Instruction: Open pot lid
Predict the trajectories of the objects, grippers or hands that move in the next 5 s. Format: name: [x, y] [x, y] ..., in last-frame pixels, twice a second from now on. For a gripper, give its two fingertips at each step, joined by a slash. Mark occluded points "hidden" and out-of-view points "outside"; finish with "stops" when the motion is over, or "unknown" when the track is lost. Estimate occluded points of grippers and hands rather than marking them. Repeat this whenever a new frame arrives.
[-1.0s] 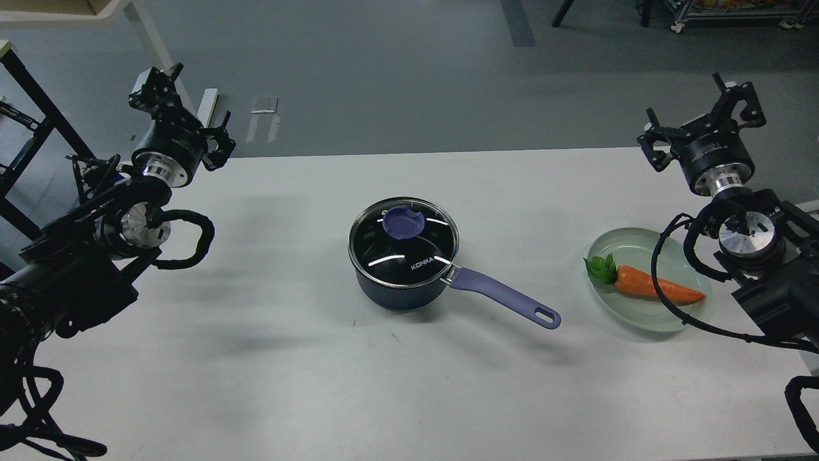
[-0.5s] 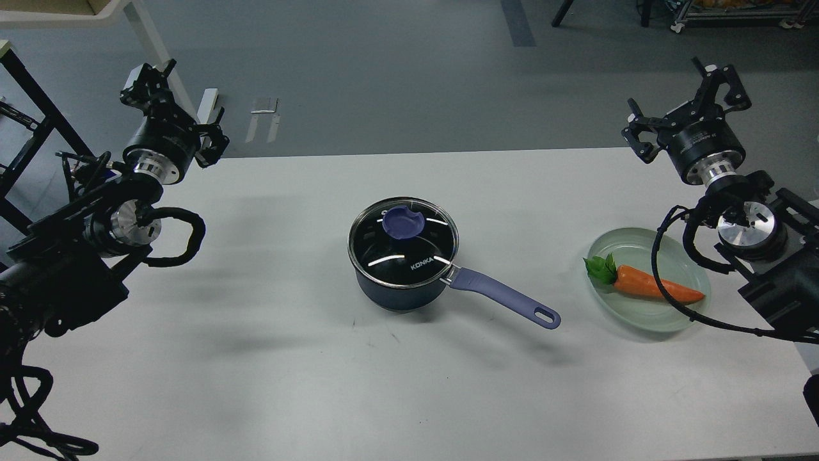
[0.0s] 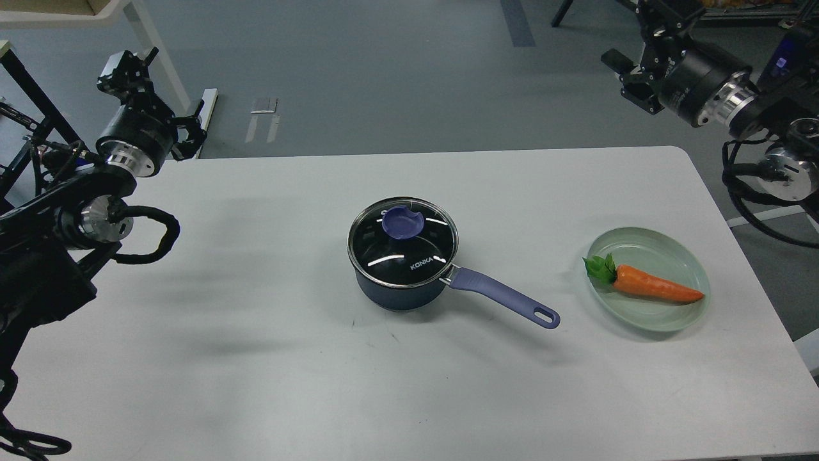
glass lid with blue knob: [403, 241] [403, 241] [404, 241] [401, 242] [397, 243] [397, 243] [397, 243] [396, 244] [397, 244] [403, 242] [302, 221]
robot's left gripper: [155, 52]/[198, 99] [160, 47]/[202, 96] [137, 34]/[181, 85] [128, 26]/[173, 78] outside/[194, 36] [352, 31]/[324, 57] [428, 230]/[405, 185] [414, 236]/[391, 195] [411, 247]/[392, 212] [416, 240]/[406, 221] [352, 195]/[342, 179]
robot's right gripper: outside/[606, 49] [473, 183]/[511, 168] [493, 297]/[514, 270] [495, 308]/[507, 289] [495, 302]/[501, 293] stops

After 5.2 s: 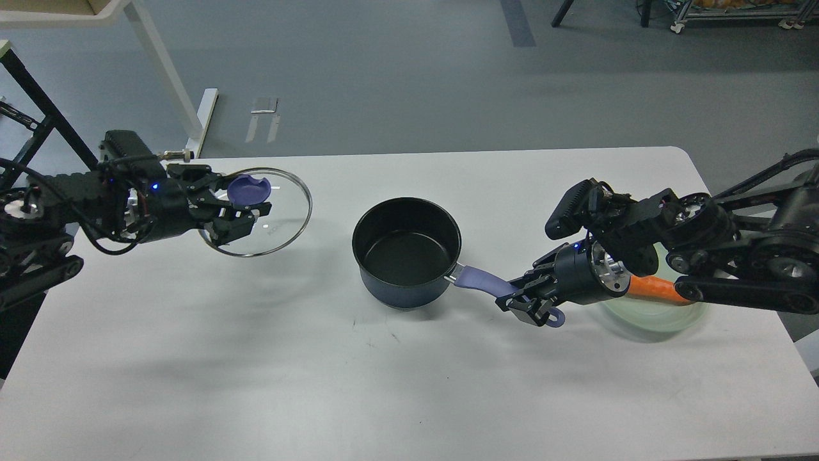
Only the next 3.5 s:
glass lid with blue knob: [256, 211] [206, 263] [202, 276] stops
robot's left gripper: [273, 200]/[261, 186] [210, 252]/[196, 241] [217, 273]/[192, 252] [214, 277]/[183, 252] [196, 159]/[153, 156] [165, 68]/[147, 104] [185, 58]/[204, 108] [196, 63]/[233, 108]
robot's right gripper: [502, 302]/[509, 293] [500, 302]/[507, 292] [502, 303]/[509, 292] [501, 303]/[510, 289] [483, 289]/[511, 254] [512, 56]/[544, 73] outside/[630, 52] [702, 27]/[648, 76]

